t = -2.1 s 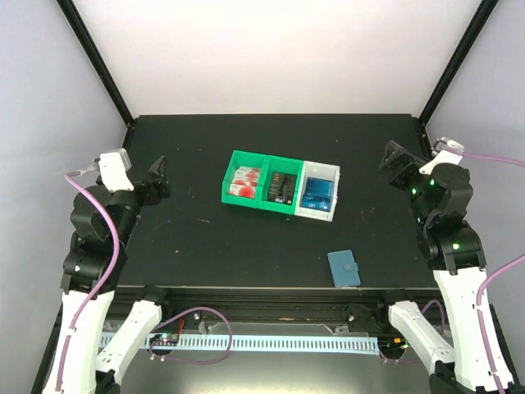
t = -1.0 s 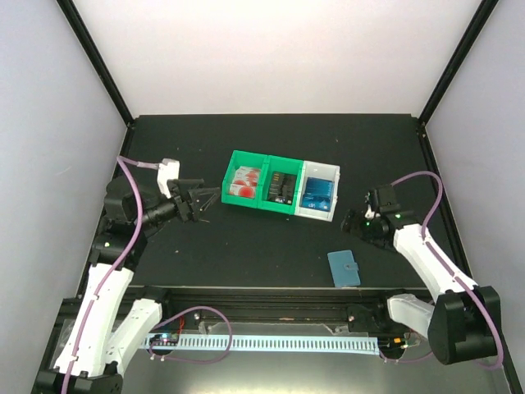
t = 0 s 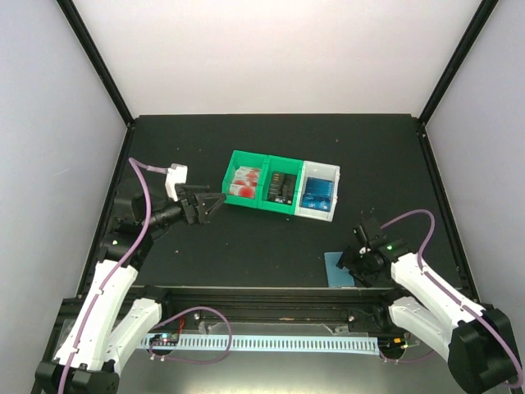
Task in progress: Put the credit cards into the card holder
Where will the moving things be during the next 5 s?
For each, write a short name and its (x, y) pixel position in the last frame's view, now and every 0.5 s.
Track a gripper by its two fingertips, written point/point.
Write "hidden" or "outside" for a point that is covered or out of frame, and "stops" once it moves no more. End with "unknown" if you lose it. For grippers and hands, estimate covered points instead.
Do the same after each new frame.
blue card holder: (340, 269) (303, 254) (276, 242) (266, 239) (257, 239) (254, 240) (249, 233) (246, 234) stops
robot's left gripper: (209, 189)/(225, 196) (228, 215)/(245, 216) (231, 244)/(249, 239) (238, 243)/(251, 236) (241, 244)/(250, 238) (245, 243)/(247, 242) (242, 235)/(243, 234) (238, 234)/(239, 234) stops
robot's right gripper: (337, 265)/(354, 277) (308, 260)/(311, 263) (279, 239)/(285, 242) (270, 239)/(278, 240) (261, 240)/(266, 241) (258, 241)/(263, 242) (250, 229)/(267, 227) (246, 232)/(264, 229) (275, 226)/(291, 224) (254, 222)/(271, 220) (257, 229)/(264, 228)

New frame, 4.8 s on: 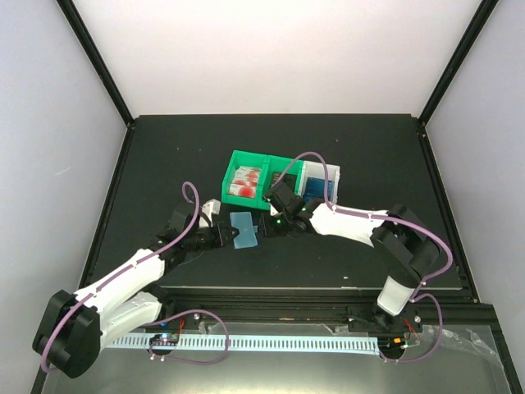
blue card holder: (244, 230) (244, 231) (251, 237) (249, 235) (247, 232) (248, 233) (249, 234) stops
robot's left gripper: (237, 232)/(238, 232) (236, 232)/(239, 232) (227, 244)/(245, 238) (227, 235)/(248, 231) (231, 234)/(245, 232) (233, 235)/(240, 234) (236, 236)/(238, 236) stops
robot's right gripper: (259, 230)/(267, 229) (257, 228)/(257, 228) (266, 235)/(267, 235) (262, 229)/(263, 229) (262, 228)/(263, 228) (268, 227)/(269, 227) (271, 218)/(281, 217) (248, 226)/(251, 226) (249, 235)/(253, 234) (266, 227)/(273, 226) (243, 227)/(246, 227)

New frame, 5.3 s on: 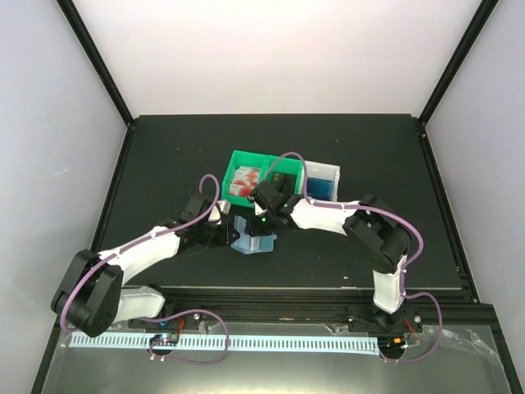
robot's left gripper: (237, 236)/(239, 236) (233, 235)/(239, 234) (220, 235)/(230, 234) (214, 231)/(224, 229) (218, 240)/(227, 238) (222, 239)/(230, 237) (219, 241)/(229, 239) (218, 239)/(228, 236) (221, 237)/(230, 235) (234, 232)/(241, 230) (223, 218)/(233, 214)
robot's right gripper: (246, 231)/(250, 231) (250, 232)/(263, 229) (244, 236)/(263, 229) (244, 240)/(267, 228) (241, 239)/(266, 230) (242, 233)/(261, 230) (241, 242)/(264, 241) (239, 238)/(265, 240) (231, 222)/(259, 224) (248, 207)/(271, 204) (236, 188)/(250, 176)

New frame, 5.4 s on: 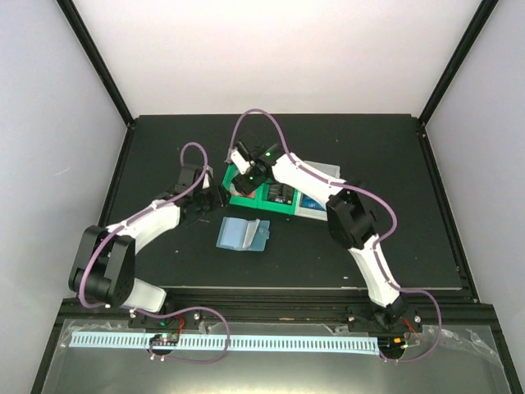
green and white card bins: (281, 185) (273, 185) (266, 184) (258, 183) (254, 182) stops
robot's left gripper: (215, 200)/(230, 195) (221, 185)/(233, 183) (212, 190)/(221, 189) (200, 202)/(209, 199) (193, 208)/(209, 205) (214, 179)/(231, 185) (219, 184)/(231, 197) (220, 194)/(228, 203) stops
robot's right gripper: (239, 190)/(251, 179) (268, 198)/(285, 193) (299, 222)/(317, 221) (305, 219)/(322, 218) (302, 196)/(318, 197) (295, 206)/(310, 208) (290, 207)/(304, 212) (283, 198)/(298, 204) (277, 202)/(292, 208) (275, 204)/(290, 210) (271, 205)/(286, 211)

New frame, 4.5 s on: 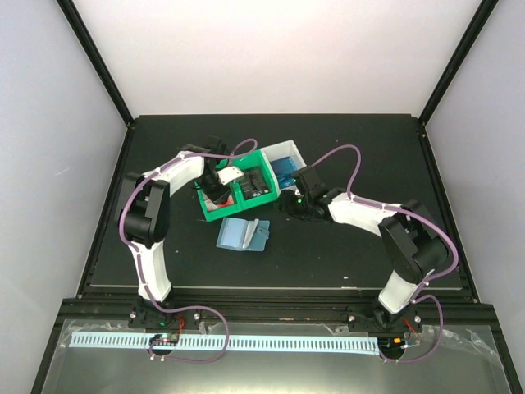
green and white card bins: (252, 181) (252, 181) (252, 181) (251, 181) (250, 181) (247, 181) (240, 179) (236, 178) stops
robot's left gripper: (219, 196)/(225, 203) (220, 195)/(227, 201) (217, 197)/(224, 205) (214, 193)/(224, 204) (218, 200)/(225, 207) (219, 203)/(224, 208) (219, 204)/(223, 208) (222, 203)/(226, 207) (227, 207)/(232, 211) (222, 197)/(234, 207) (220, 207)/(230, 216)
robot's right gripper: (275, 204)/(290, 210) (271, 206)/(286, 211) (267, 207)/(282, 212) (259, 211)/(274, 216) (257, 210)/(273, 214) (252, 205)/(267, 209) (250, 201)/(264, 205) (247, 199)/(261, 203) stops

